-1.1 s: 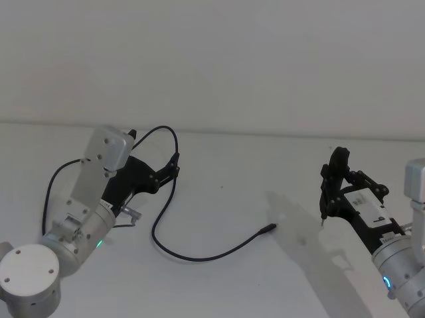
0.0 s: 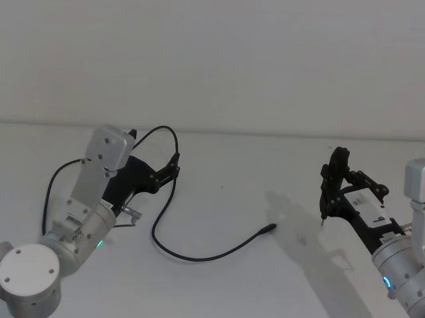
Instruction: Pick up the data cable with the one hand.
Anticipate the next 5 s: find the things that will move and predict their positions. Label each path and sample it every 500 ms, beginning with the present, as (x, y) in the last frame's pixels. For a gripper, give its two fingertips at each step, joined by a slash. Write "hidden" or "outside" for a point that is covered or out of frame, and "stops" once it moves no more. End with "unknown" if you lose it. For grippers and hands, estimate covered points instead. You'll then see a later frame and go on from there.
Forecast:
black data cable: (151, 195) (151, 195) (151, 195) (151, 195) (151, 195) (151, 195) (151, 195) (150, 194) (149, 193) (146, 190) (145, 188)
robot's left gripper: (135, 133)/(176, 156) (161, 139)/(198, 168) (188, 159)/(218, 199) (202, 189)/(223, 235) (206, 203)/(226, 247) (211, 213)/(231, 255) (213, 216)/(233, 257) (213, 216)/(233, 256) (216, 221)/(230, 251) (219, 230)/(224, 241) (220, 234)/(221, 237)

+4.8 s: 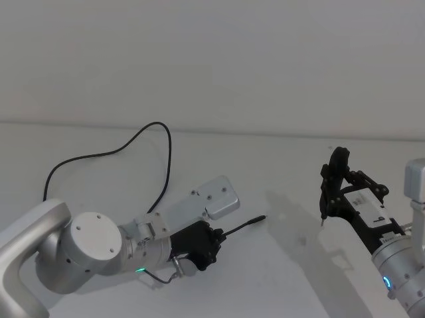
black data cable: (144, 188) (146, 187) (151, 185) (154, 183) stops
black electric screwdriver: (333, 181) (334, 179) (340, 160) (345, 138) (339, 124) (329, 120) (324, 119) stops
robot's left gripper: (220, 234)/(221, 237) (221, 232)/(223, 235) (231, 214)/(232, 217) (228, 200)/(230, 203) (227, 195)/(228, 199) stops
robot's right gripper: (326, 165)/(339, 162) (327, 164)/(339, 161) (335, 142)/(349, 139) (341, 117)/(355, 114) (337, 102)/(350, 100) (325, 99)/(338, 98) (319, 97)/(331, 96) (317, 96)/(330, 95) (316, 96)/(329, 95) (318, 97)/(330, 95) (318, 99)/(331, 97)

